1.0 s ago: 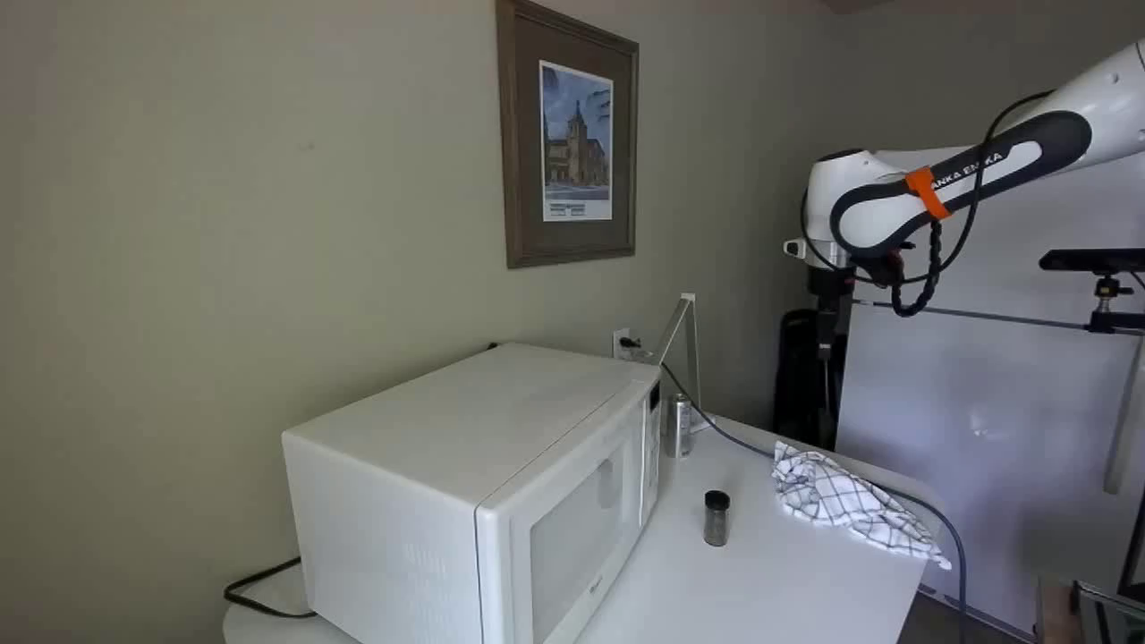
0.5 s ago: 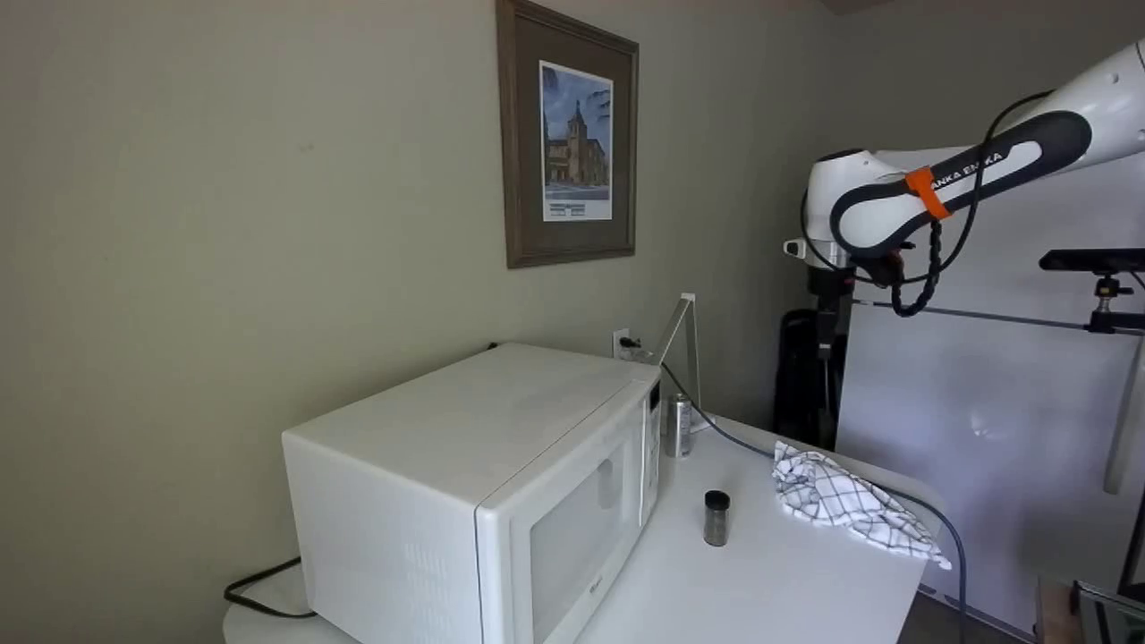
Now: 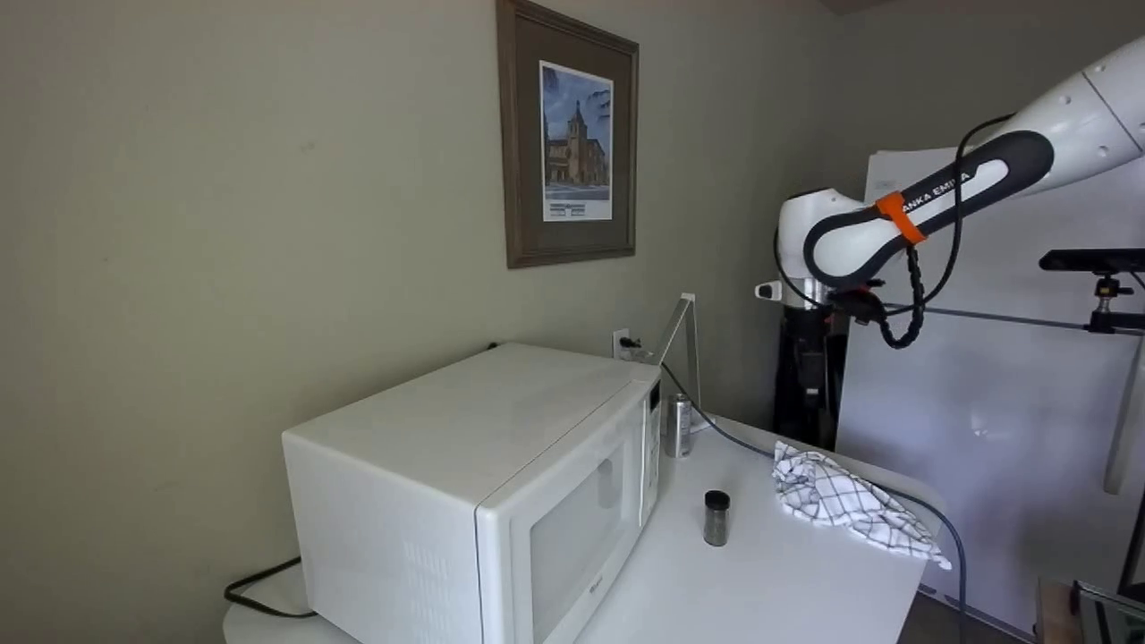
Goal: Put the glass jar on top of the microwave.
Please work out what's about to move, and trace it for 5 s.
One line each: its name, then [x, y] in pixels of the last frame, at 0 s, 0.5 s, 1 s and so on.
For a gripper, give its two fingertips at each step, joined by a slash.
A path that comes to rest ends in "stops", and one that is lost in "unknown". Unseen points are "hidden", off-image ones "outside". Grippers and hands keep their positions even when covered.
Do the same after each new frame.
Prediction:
glass jar with black lid: [716, 519] [716, 519] [716, 519] [716, 519] [716, 519] [716, 519] [716, 519] [718, 517] [723, 482] [734, 398] [691, 328]
gripper: [806, 381]/[812, 402] [783, 450]/[798, 474] [779, 459]/[795, 484] [760, 464]/[773, 490] [737, 478]/[746, 504] [716, 484]/[723, 511] [712, 494]/[718, 520] [713, 506]/[716, 521] [718, 473]/[723, 487] [729, 383]/[736, 393] [694, 301]/[698, 308]

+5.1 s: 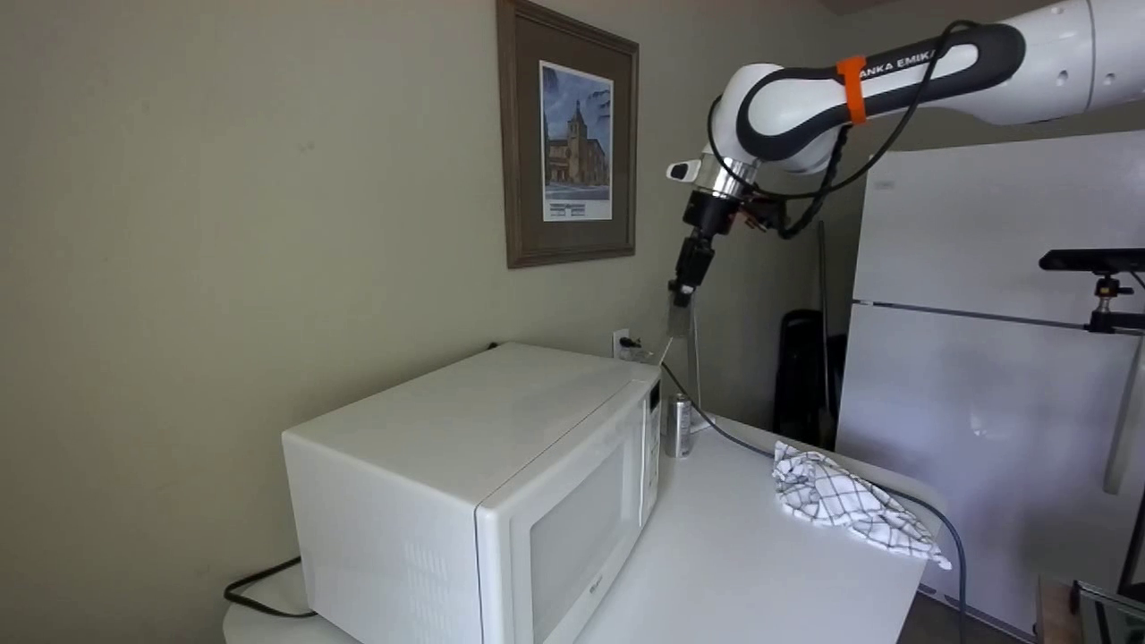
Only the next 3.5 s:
glass jar with black lid: [680, 310] [616, 344] [580, 351] [570, 351] stops
gripper: [677, 300]/[681, 307] [611, 338]/[611, 345] [576, 338]/[573, 346] [569, 341]/[567, 350] [572, 335]/[568, 348] [600, 305]/[595, 322] [681, 315]/[680, 330] [749, 336]/[747, 349]

